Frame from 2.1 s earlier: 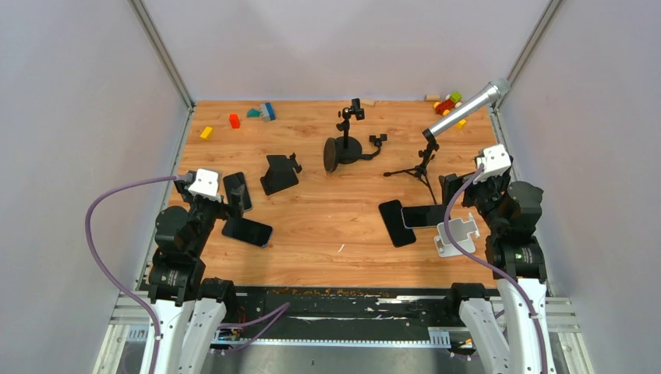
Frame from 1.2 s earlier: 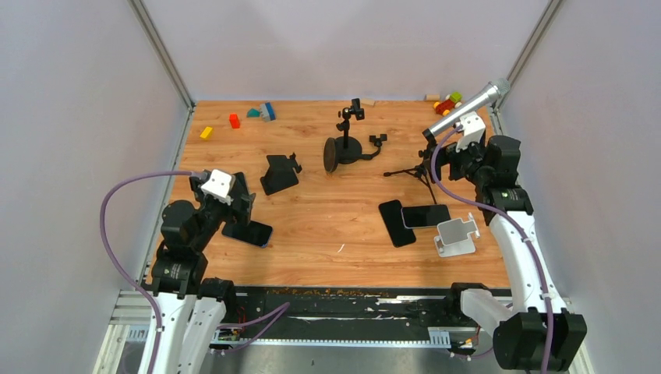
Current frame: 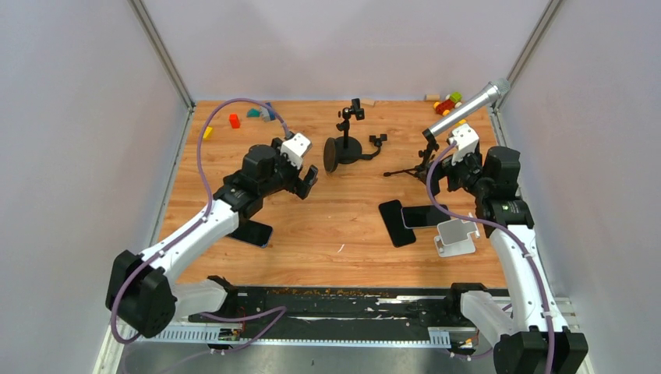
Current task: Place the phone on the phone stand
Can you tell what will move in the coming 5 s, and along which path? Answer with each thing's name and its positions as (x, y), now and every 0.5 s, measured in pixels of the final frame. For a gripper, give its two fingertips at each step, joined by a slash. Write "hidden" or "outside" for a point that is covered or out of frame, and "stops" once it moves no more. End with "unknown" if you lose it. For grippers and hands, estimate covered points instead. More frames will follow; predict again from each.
black folding phone stand: (280, 174) (280, 174) (280, 174) (281, 173) (282, 172) (288, 168) (292, 172) (297, 179) (301, 179) (305, 170) (305, 168)
robot's left gripper: (293, 160)/(316, 178) (274, 162)/(298, 179) (257, 160)/(283, 167) (268, 167)/(286, 167) (274, 161)/(281, 161) (284, 159)/(284, 159) (290, 166)/(290, 166) (298, 183)/(298, 183) (299, 176)/(299, 176) (291, 164)/(300, 164) (293, 177)/(305, 176)
robot's right gripper: (421, 173)/(449, 156) (421, 175)/(449, 157) (421, 175)/(448, 157) (420, 176)/(447, 157) (419, 178)/(445, 160) (418, 178)/(445, 160) (415, 180)/(440, 161) (406, 185)/(429, 164) (398, 190)/(419, 167) stops

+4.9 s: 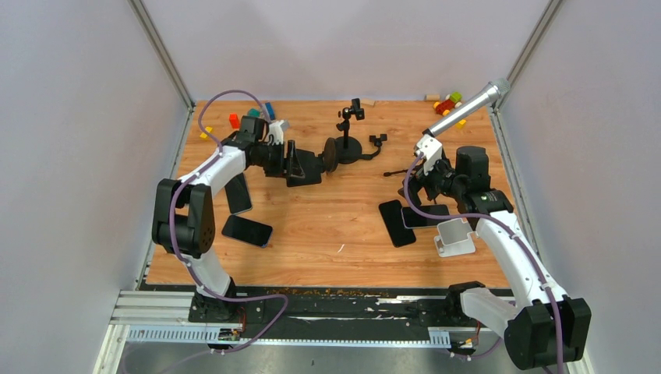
black folding phone stand: (305, 167) (305, 168) (306, 168) (306, 169) (306, 169) (306, 169) (307, 170) (311, 167) (316, 188) (321, 220) (330, 230)
robot's left gripper: (290, 176)/(304, 175) (302, 173)/(311, 172) (305, 170)/(308, 169) (304, 169)/(304, 169) (297, 168)/(306, 165) (299, 170)/(306, 167) (304, 167)/(306, 165) (306, 167)/(306, 167) (305, 186)/(305, 186) (309, 219)/(309, 219) (321, 220)/(321, 220)
robot's right gripper: (398, 191)/(419, 169) (399, 191)/(420, 169) (399, 191)/(420, 168) (399, 191)/(420, 168) (399, 191)/(420, 168) (399, 191)/(420, 169) (400, 191)/(421, 169) (400, 191)/(421, 169) (400, 192)/(420, 169) (394, 196)/(413, 172) (371, 216)/(381, 188)

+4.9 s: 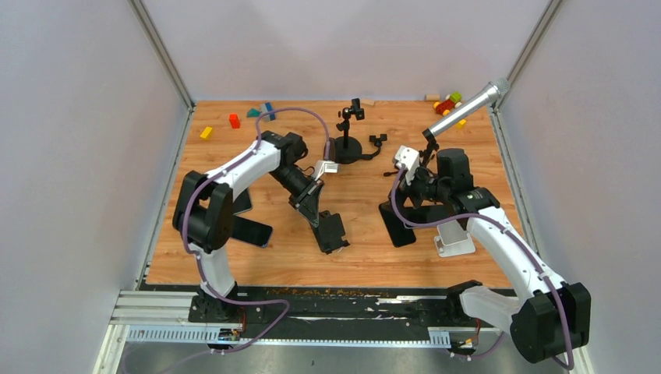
robot's left gripper: (317, 225)/(317, 225) (323, 204)/(325, 206) (317, 198)/(323, 206) (292, 182)/(303, 194) (283, 190)/(296, 203) (256, 189)/(275, 204) (222, 185)/(250, 189) (226, 199)/(253, 197) (225, 195)/(250, 189) stops
robot's right gripper: (382, 206)/(396, 179) (357, 234)/(362, 207) (348, 225)/(353, 199) (341, 230)/(345, 207) (338, 232)/(342, 210) (339, 229)/(344, 205) (340, 209)/(348, 179) (343, 218)/(350, 189) (343, 221)/(349, 192) stops

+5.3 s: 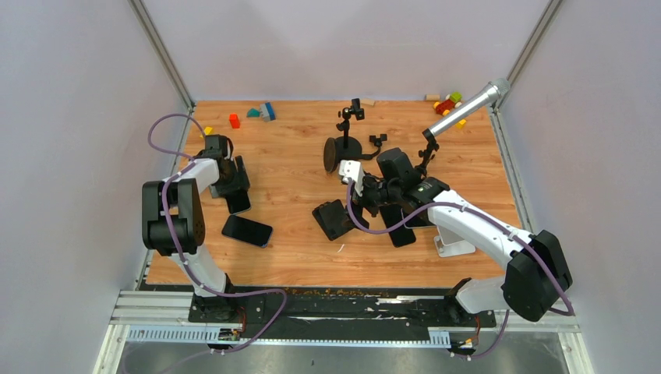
black smartphone: (237, 192) (241, 189) (252, 183) (268, 181) (280, 188) (288, 193) (287, 192) (285, 191) (296, 183) (321, 167) (334, 182)
robot's left gripper: (226, 196)/(245, 189) (231, 194)/(250, 188) (243, 183)/(263, 180) (259, 174)/(279, 180) (274, 183)/(292, 194) (280, 185)/(297, 199) (279, 185)/(296, 199) (278, 183)/(295, 197) (276, 175)/(298, 195) (288, 165)/(306, 190) (319, 157)/(328, 179)
robot's right gripper: (342, 224)/(348, 195) (342, 221)/(349, 192) (330, 195)/(340, 166) (310, 172)/(326, 153) (299, 172)/(313, 163) (295, 175)/(303, 171) (295, 182)/(300, 180) (294, 181)/(295, 181) (303, 172)/(304, 172) (333, 157)/(334, 155) (344, 172)/(344, 170)

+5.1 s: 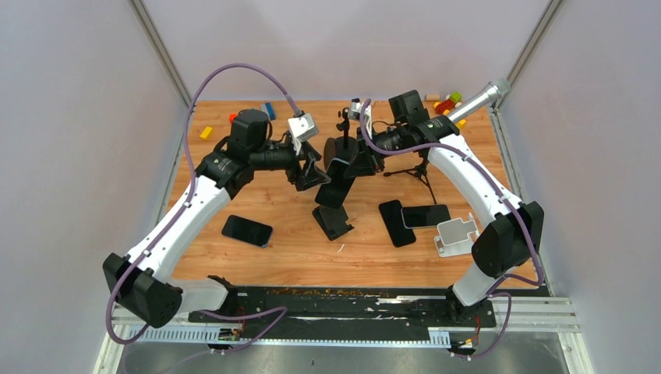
black smartphone: (336, 184) (337, 190) (338, 195) (336, 197) (333, 199) (330, 202) (330, 205) (331, 208) stops
robot's left gripper: (322, 159)/(331, 179) (340, 171)/(343, 181) (344, 179)/(344, 179) (335, 186)/(335, 186) (322, 184)/(322, 184) (320, 187)/(320, 187) (321, 191)/(321, 191) (324, 192)/(324, 192) (325, 194)/(325, 194) stops
robot's right gripper: (344, 175)/(345, 172) (346, 183)/(346, 181) (346, 186)/(346, 184) (348, 190)/(349, 176) (358, 190)/(361, 175) stops

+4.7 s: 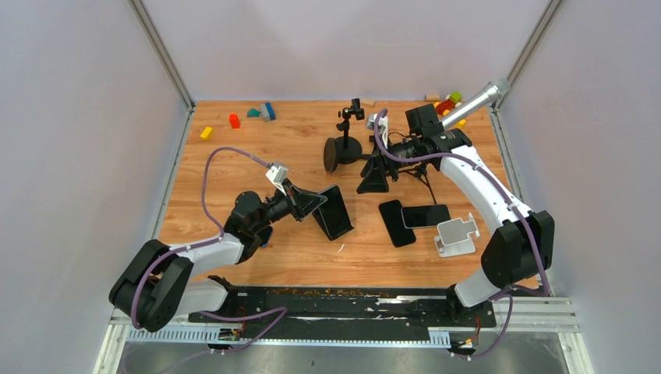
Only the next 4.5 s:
robot's left gripper: (325, 195)/(325, 195) (326, 198)/(326, 198) (323, 196)/(325, 198) (317, 195)/(326, 201) (312, 190)/(329, 202) (308, 174)/(325, 190) (301, 171)/(317, 189) (295, 172)/(312, 190) (294, 174)/(311, 193) (295, 177)/(310, 196)
robot's right gripper: (357, 190)/(360, 175) (358, 190)/(360, 175) (358, 190)/(360, 175) (357, 190)/(360, 176) (356, 195)/(359, 180) (346, 218)/(348, 206) (342, 226)/(341, 215) (338, 222)/(336, 217) (337, 220)/(336, 219) (337, 212)/(337, 211)

